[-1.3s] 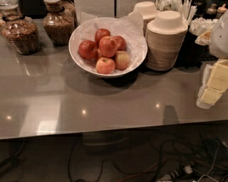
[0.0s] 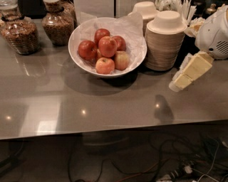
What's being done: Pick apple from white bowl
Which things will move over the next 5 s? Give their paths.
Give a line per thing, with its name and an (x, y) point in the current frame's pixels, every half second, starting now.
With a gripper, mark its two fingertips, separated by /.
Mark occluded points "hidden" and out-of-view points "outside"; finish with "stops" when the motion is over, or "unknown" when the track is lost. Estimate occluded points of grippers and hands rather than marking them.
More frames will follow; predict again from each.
robot gripper: (173, 88)/(186, 32) (145, 66)/(165, 16) (119, 49)/(138, 4) (110, 47)/(128, 5) (110, 52)/(128, 11) (109, 58)/(128, 19) (107, 59)/(124, 26) (103, 58)/(118, 31) (102, 56)/(114, 34) (102, 54)/(111, 36) (102, 53)/(110, 37)

